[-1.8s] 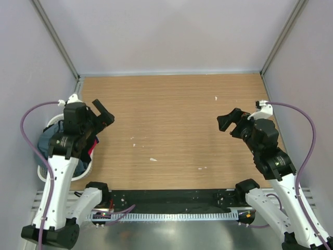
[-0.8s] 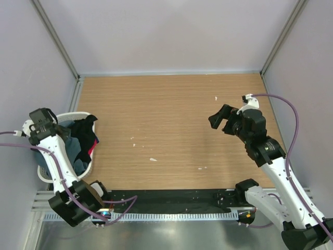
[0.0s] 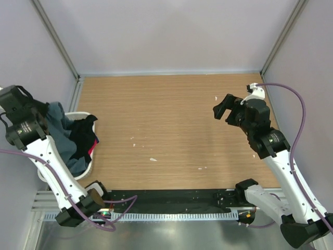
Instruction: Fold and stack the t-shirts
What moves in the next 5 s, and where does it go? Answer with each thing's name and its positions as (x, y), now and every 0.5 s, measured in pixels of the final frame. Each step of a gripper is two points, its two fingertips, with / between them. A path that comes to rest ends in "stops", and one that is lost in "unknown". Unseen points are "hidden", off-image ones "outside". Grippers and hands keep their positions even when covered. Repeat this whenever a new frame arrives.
blue-grey t-shirt: (61, 140) (70, 106) (134, 110) (175, 130) (166, 140) (162, 142) (162, 142) (161, 141) (164, 139) (170, 134) (170, 132)
robot's left gripper: (41, 106)/(41, 105) (21, 40)/(21, 40) (157, 62)/(157, 62) (163, 123)/(164, 123) (141, 148)/(141, 148) (130, 151)/(141, 145) (140, 160)/(152, 158) (140, 160)/(152, 159) (142, 154)/(161, 154) (179, 129)/(198, 135) (179, 130)/(195, 132)
robot's right gripper: (215, 108)/(232, 113) (218, 108)/(236, 115) (232, 115)/(250, 126) (236, 123)/(254, 133) (207, 137)/(224, 141) (191, 135)/(206, 137) (179, 134)/(189, 137) (180, 135)/(180, 135) (186, 110)/(186, 110) (211, 91)/(211, 91) (217, 84)/(217, 84)

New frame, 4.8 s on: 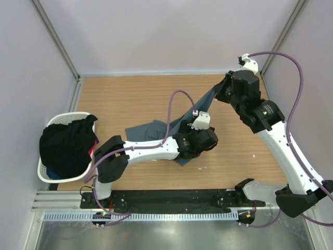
blue-grey t-shirt: (170, 132) (173, 130) (180, 124) (187, 119) (177, 126) (176, 129) (176, 129) (176, 129) (176, 129) (176, 128) (153, 142)
robot's left gripper: (185, 131)/(203, 136) (175, 133)/(180, 133) (179, 139)/(179, 139) (192, 143)/(194, 144) (178, 155)/(182, 156) (149, 156)/(164, 154) (159, 142)/(178, 140) (170, 130)/(185, 127) (172, 130)/(172, 130) (152, 122)/(152, 122) (117, 143)/(117, 143)
robot's right gripper: (216, 87)/(216, 87) (217, 83)/(217, 83) (214, 71)/(214, 71) (190, 62)/(190, 62) (135, 91)/(135, 91) (128, 107)/(144, 101) (200, 88)/(220, 90) (212, 135)/(226, 138) (210, 141)/(216, 143) (212, 127)/(212, 127) (177, 173)/(177, 173)

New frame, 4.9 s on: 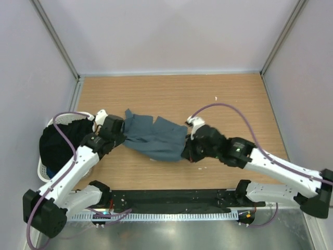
blue-grey t-shirt: (156, 137) (147, 151) (146, 152) (146, 152) (146, 152) (148, 149) (163, 134) (180, 127) (194, 127) (199, 127) (198, 128)
robot's left gripper: (121, 137)/(122, 137) (108, 154)/(118, 147) (110, 134)/(125, 125) (112, 140)/(128, 130) (110, 140)/(127, 130) (108, 140)/(124, 130) (118, 125)/(134, 116) (126, 119)/(141, 112) (138, 112)/(153, 108) (154, 115)/(168, 117) (157, 129)/(159, 129)
robot's right gripper: (183, 154)/(183, 154) (162, 189)/(173, 180) (166, 118)/(180, 116) (150, 121)/(159, 117) (151, 124)/(158, 121) (160, 122)/(160, 122) (211, 93)/(211, 93) (237, 99)/(237, 99) (238, 85)/(238, 85) (247, 102)/(247, 102) (248, 109)/(248, 109)

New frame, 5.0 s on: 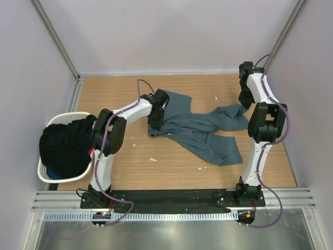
blue-grey t-shirt: (198, 128) (184, 131) (181, 132) stops
robot's left gripper: (158, 130)/(158, 130) (136, 129)/(136, 129) (131, 133)/(140, 133) (133, 121)/(150, 118) (129, 121)/(147, 118) (126, 121)/(144, 117) (124, 119)/(141, 114) (132, 99)/(147, 94) (136, 98)/(148, 96) (140, 99)/(151, 98) (145, 99)/(146, 99)
robot's right gripper: (248, 109)/(248, 109) (249, 112)/(249, 112) (241, 102)/(248, 104) (240, 123)/(250, 129) (234, 128)/(242, 133) (234, 130)/(239, 134) (236, 132)/(236, 132) (240, 129)/(240, 129) stops

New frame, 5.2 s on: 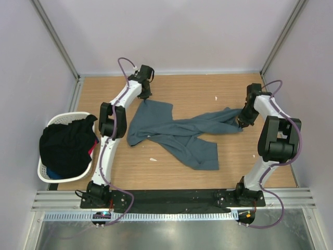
blue-grey t-shirt: (180, 132) (183, 118) (176, 95) (166, 90) (155, 120) (174, 133) (187, 137) (180, 100) (166, 90) (157, 123) (177, 142)
robot's left gripper: (145, 98)/(145, 98) (134, 66)/(134, 66) (103, 25)/(103, 25) (48, 33)/(48, 33) (2, 62)/(2, 62) (111, 36)/(111, 36) (137, 70)/(137, 70) (127, 42)/(127, 42) (69, 36)/(69, 36) outside (94, 45)/(94, 45)
robot's right gripper: (241, 128)/(241, 128) (250, 101)/(250, 101) (275, 50)/(275, 50) (288, 54)/(288, 54) (311, 70)/(311, 70) (277, 68)/(277, 68) (247, 101)/(247, 101) (256, 66)/(256, 66) (299, 65)/(299, 65) outside (291, 62)/(291, 62)

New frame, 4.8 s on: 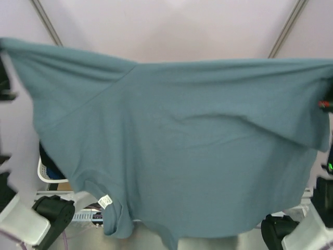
blue-grey t-shirt: (166, 133) (189, 154) (188, 145) (188, 131) (191, 130) (191, 130) (191, 131) (190, 132) (184, 136) (183, 139) (183, 139)
robot's left gripper: (3, 32)/(4, 32) (121, 85)/(121, 85) (130, 89)/(130, 89) (133, 76)/(133, 76) (135, 75)/(135, 75) (132, 83)/(132, 83) (133, 90)/(133, 90) (132, 90)/(132, 90) (131, 85)/(131, 85) (126, 81)/(141, 78) (135, 124)/(151, 120)
robot's right gripper: outside (258, 99)/(258, 99) (243, 93)/(243, 93) (237, 75)/(237, 75) (230, 73)/(243, 77) (229, 106)/(243, 112) (228, 129)/(242, 137) (223, 141)/(234, 147) (218, 155)/(221, 157) (213, 143)/(227, 149) (220, 104)/(232, 110)

